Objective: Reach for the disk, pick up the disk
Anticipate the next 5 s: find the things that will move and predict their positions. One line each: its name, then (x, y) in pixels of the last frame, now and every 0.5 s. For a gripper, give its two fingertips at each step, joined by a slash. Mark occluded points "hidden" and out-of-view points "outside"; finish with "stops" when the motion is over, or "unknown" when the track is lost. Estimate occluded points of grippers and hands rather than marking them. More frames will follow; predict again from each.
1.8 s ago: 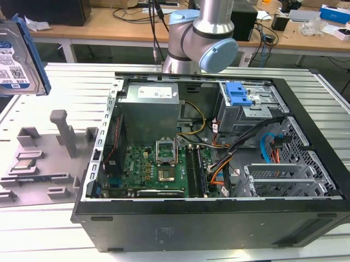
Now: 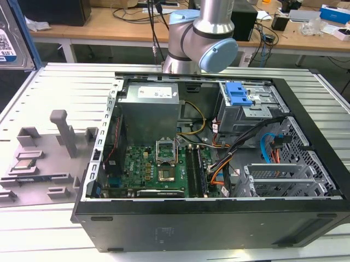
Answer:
hard disk in blue caddy: (2, 29) (1, 24) (1, 19) (1, 18) (5, 17) (12, 17) (19, 17) (31, 18) (44, 18) (58, 18) (77, 18)

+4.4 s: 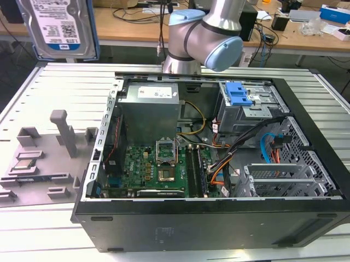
hard disk in blue caddy: (55, 18) (73, 18) (90, 19) (105, 19) (119, 19) (135, 20) (151, 21) (164, 21) (175, 22) (185, 22) (194, 23)
black two-finger gripper: outside outside outside outside outside (122, 2)/(124, 0) (140, 2)/(140, 0) (154, 3)/(155, 1) (165, 3)/(165, 1) (177, 4)/(176, 1) (187, 5)/(186, 2)

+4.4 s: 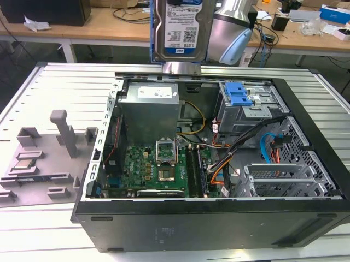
hard disk in blue caddy: (183, 22) (192, 23) (202, 23) (212, 23) (224, 23) (233, 24) (241, 25) (244, 26) (246, 28) (248, 30) (249, 32)
black two-finger gripper: (174, 4)/(174, 1) (185, 5)/(184, 1) (196, 5)/(194, 2) (206, 6)/(205, 2) (220, 6)/(218, 3) (229, 7)/(227, 3) (238, 8)/(235, 3) (241, 9)/(238, 5) (243, 11)/(239, 6) (244, 13)/(241, 8) (246, 14)/(243, 10)

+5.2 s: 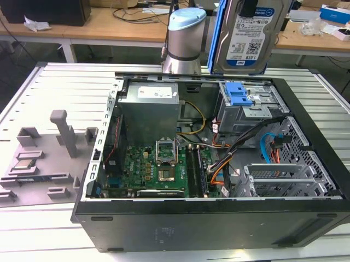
hard disk in blue caddy: (250, 33) (251, 34) (253, 37) (255, 38) (256, 40) (258, 41) (260, 45) (262, 48) (264, 51) (268, 57) (273, 63)
black two-finger gripper: (247, 15)/(243, 10) (248, 17)/(244, 12) (249, 20)/(246, 15) (251, 22)/(247, 16) (252, 23)/(249, 18) (254, 25)/(250, 20) (256, 28)/(252, 23) (258, 31)/(253, 26) (259, 34)/(255, 29) (263, 42)/(259, 36) (268, 51)/(263, 45)

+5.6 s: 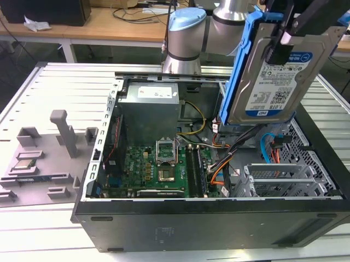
hard disk in blue caddy: (281, 72) (284, 79) (288, 86) (291, 94) (294, 101) (300, 103) (308, 102) (312, 103) (311, 106) (311, 109) (310, 113)
black two-finger gripper: (276, 63)/(270, 56) (280, 71)/(274, 64) (284, 79)/(277, 72) (288, 88)/(281, 80) (292, 96)/(285, 88) (299, 99)/(291, 90) (308, 97)/(300, 89) (313, 98)/(305, 90) (312, 102)/(304, 93) (312, 105)/(304, 97) (311, 109)/(303, 100)

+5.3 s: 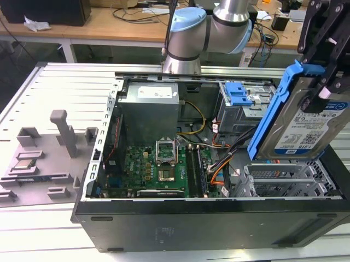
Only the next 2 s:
hard disk in blue caddy: (309, 115) (308, 119) (306, 124) (305, 128) (304, 131)
black two-finger gripper: (311, 111)/(303, 103) (310, 116)/(303, 108) (309, 121)/(302, 113) (309, 127)/(302, 119) (308, 130)/(301, 122)

